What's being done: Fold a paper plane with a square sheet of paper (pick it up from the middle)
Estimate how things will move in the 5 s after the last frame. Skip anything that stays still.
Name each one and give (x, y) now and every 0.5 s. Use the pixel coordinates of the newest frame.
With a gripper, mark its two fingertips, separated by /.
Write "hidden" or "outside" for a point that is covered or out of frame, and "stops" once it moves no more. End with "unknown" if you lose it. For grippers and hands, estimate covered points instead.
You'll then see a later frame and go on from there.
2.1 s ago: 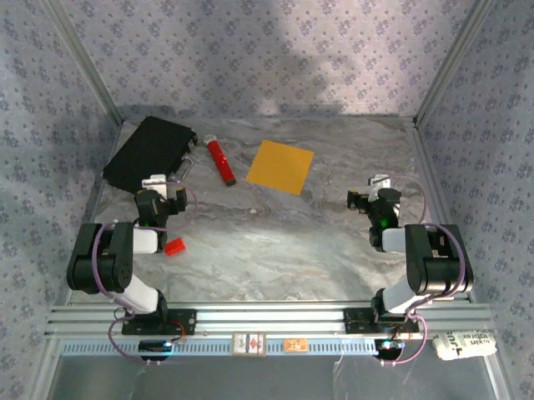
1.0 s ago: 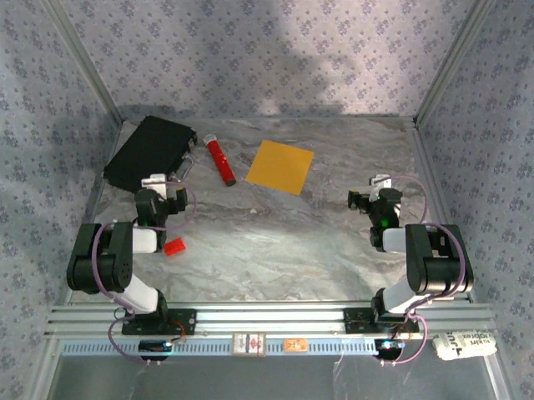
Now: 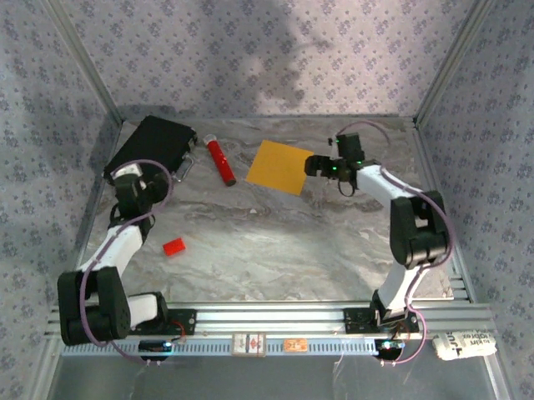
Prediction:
orange square paper sheet: (280, 168) (280, 173) (280, 178) (274, 195) (260, 222) (255, 228) (255, 228) (255, 228) (255, 228) (254, 231) (253, 235)
robot's left gripper: (135, 189)/(162, 177) (166, 196)/(189, 185) (191, 208)/(215, 199) (201, 215)/(225, 208) (204, 218)/(228, 213) (208, 219)/(229, 214) (231, 222)/(250, 220) (245, 226)/(265, 225) (244, 227)/(265, 227) (242, 234)/(263, 236) (237, 233)/(262, 235)
robot's right gripper: (310, 166)/(335, 169) (276, 161)/(296, 167) (276, 168)/(294, 174) (275, 203)/(292, 204) (259, 226)/(277, 225) (254, 229)/(272, 232) (274, 217)/(294, 222) (287, 217)/(307, 225) (291, 216)/(312, 224) (296, 215)/(319, 224) (303, 213)/(330, 221)

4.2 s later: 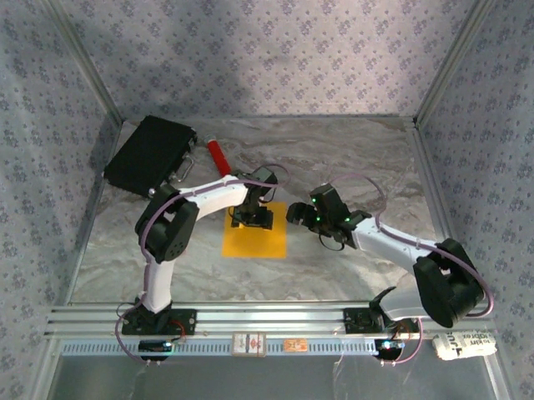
orange square paper sheet: (255, 228) (254, 232) (252, 236) stops
robot's left gripper: (244, 228)/(265, 229) (240, 237)/(261, 239) (232, 226)/(261, 227) (227, 223)/(254, 221) (232, 227)/(258, 226) (233, 232)/(260, 232) (233, 232)/(259, 233) (234, 230)/(261, 231) (237, 235)/(265, 236) stops
robot's right gripper: (292, 214)/(313, 222) (301, 217)/(324, 225) (306, 212)/(334, 220) (306, 209)/(333, 219) (303, 213)/(330, 222) stops

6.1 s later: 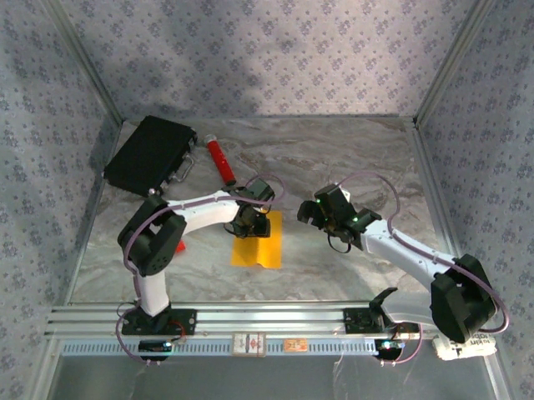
orange square paper sheet: (257, 238) (264, 228) (273, 223) (281, 222) (279, 228) (277, 230) (275, 231) stops
robot's left gripper: (251, 235)/(264, 235) (260, 228)/(269, 227) (273, 213)/(280, 209) (275, 222)/(281, 216) (269, 229)/(277, 223) (261, 231)/(274, 226) (256, 229)/(268, 225) stops
robot's right gripper: (305, 212)/(332, 223) (312, 210)/(338, 221) (319, 206)/(343, 218) (317, 213)/(338, 226) (311, 215)/(331, 227) (310, 215)/(330, 227) (308, 217)/(328, 229) stops

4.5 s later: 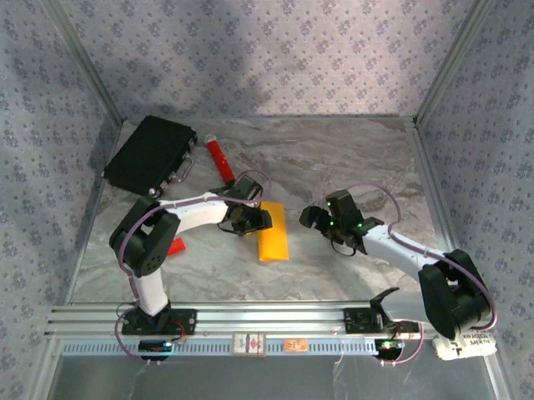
robot's left gripper: (254, 232)/(268, 228) (253, 232)/(268, 228) (253, 232)/(268, 229) (253, 232)/(268, 229) (253, 232)/(268, 229) (254, 231)/(269, 228) (264, 215)/(270, 212) (274, 222)/(274, 222) (267, 233)/(267, 233) (267, 221)/(267, 220) (263, 224)/(264, 224)
robot's right gripper: (304, 218)/(326, 229) (304, 218)/(326, 229) (304, 218)/(325, 229) (295, 224)/(299, 226) (278, 226)/(278, 226) (279, 228)/(279, 228) stops

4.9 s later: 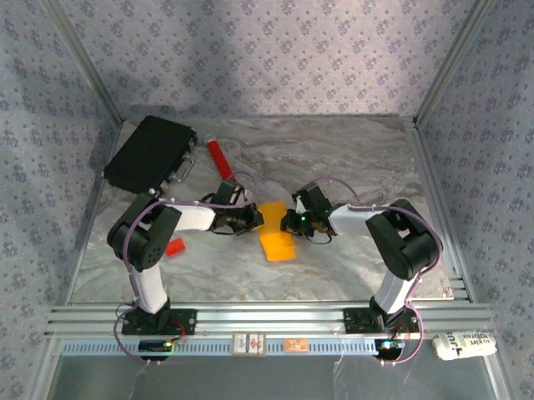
robot's left gripper: (263, 224)/(264, 224) (264, 216)/(265, 215) (260, 216)/(261, 215) (263, 208)/(264, 207) (262, 210)/(264, 209) (264, 210)/(267, 208) (263, 217)/(264, 217) (269, 215)/(271, 214) (268, 236)/(270, 235) (265, 239)/(268, 238) (272, 236)/(275, 234)

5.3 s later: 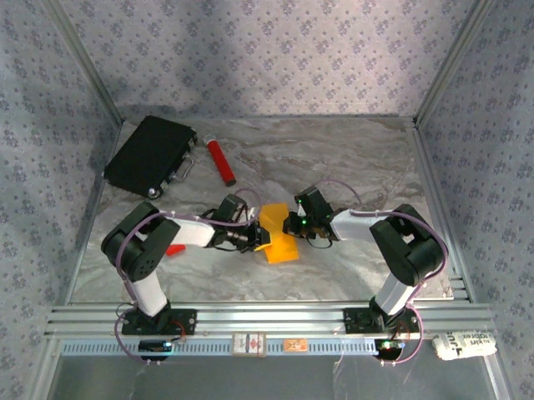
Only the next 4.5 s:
robot's left gripper: (269, 245)/(272, 244) (268, 244)/(268, 244) (270, 249)/(270, 249) (266, 251)/(266, 251) (275, 250)/(275, 250) (272, 258)/(272, 258) (266, 265)/(266, 265) (269, 234)/(270, 233) (268, 243)/(268, 243) (271, 232)/(271, 231)

